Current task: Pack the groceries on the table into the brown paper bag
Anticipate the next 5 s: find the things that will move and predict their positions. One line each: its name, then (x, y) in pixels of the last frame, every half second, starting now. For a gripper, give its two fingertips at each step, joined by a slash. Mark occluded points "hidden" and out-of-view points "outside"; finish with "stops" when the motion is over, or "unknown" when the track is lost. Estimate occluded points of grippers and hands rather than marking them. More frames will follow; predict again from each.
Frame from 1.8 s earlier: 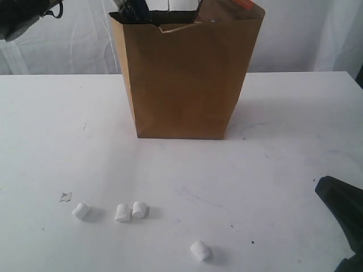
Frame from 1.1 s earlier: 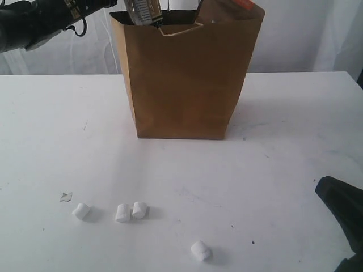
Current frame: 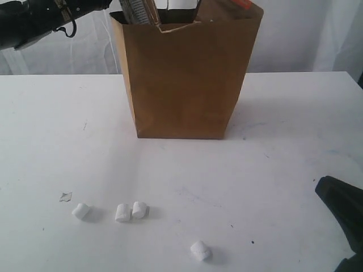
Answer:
long pasta packet: (143, 17) (152, 18) (157, 20) (167, 21) (174, 22) (186, 21) (194, 20) stops
robot's left gripper: outside outside outside (169, 3)/(180, 5) (172, 2)/(185, 6) outside/(175, 1) outside outside outside (89, 65)/(99, 60) (76, 62)/(89, 58)

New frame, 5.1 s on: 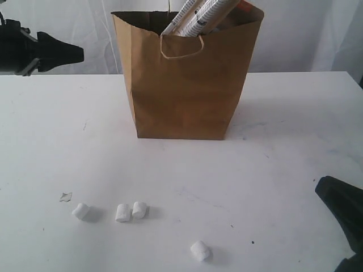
robot's left gripper: (70, 59)/(84, 55) (46, 59)/(67, 64) (29, 130)/(59, 138) (68, 173)/(96, 179) (67, 191)/(102, 200) (62, 199)/(96, 207) (67, 213)/(97, 221) (91, 114)/(97, 116) (95, 2)/(101, 3) (122, 2)/(128, 2) outside

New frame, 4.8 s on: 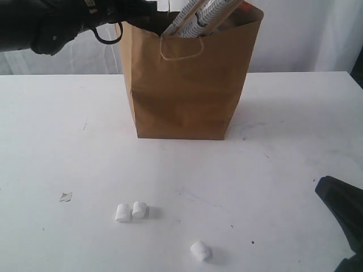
robot's left gripper: outside (151, 7)/(163, 8) (152, 5)/outside (153, 8)/(168, 1) outside outside (70, 23)/(98, 25) (77, 145)/(102, 139) (89, 197)/(115, 191) (103, 214)/(129, 211) (111, 212)/(137, 208)

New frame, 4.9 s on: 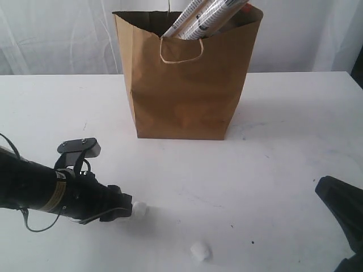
white marshmallow: (123, 213) (126, 218) (124, 215) (102, 137) (78, 37) hidden hidden hidden hidden hidden hidden
robot's left gripper: (108, 212)/(134, 209) (118, 213)/(138, 210) (130, 220)/(136, 219) (107, 162)/(112, 161) outside outside outside (150, 2)/(160, 2) (155, 3)/(175, 3) outside (89, 23)/(109, 24)

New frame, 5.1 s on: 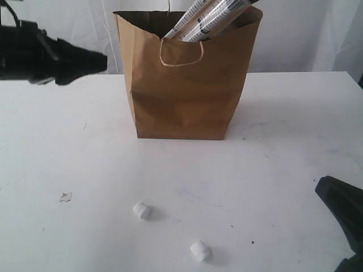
long pasta packet: (205, 23) (209, 25) (213, 27) stops
white marshmallow: (142, 210) (142, 210) (142, 210) (142, 210) (138, 204) (133, 158) (115, 44) (142, 2) hidden hidden hidden
robot's left gripper: (88, 57)/(108, 59) (108, 174)/(130, 189) (118, 200)/(141, 218) (130, 199)/(153, 216) (133, 207)/(146, 216) (131, 164)/(135, 166) (93, 19)/(98, 20) (137, 3)/(141, 5) outside outside/(182, 4) outside/(184, 6)

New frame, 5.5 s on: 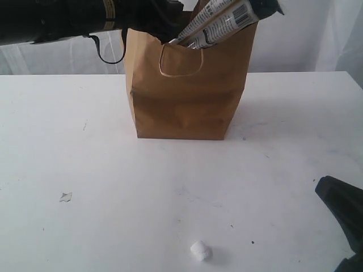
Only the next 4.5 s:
robot's left gripper: outside/(183, 7) outside/(188, 7) outside outside (143, 42)/(160, 49) (191, 147)/(217, 168) (207, 217)/(233, 250) (201, 229)/(228, 258) (196, 234)/(222, 263) (194, 239)/(220, 268)

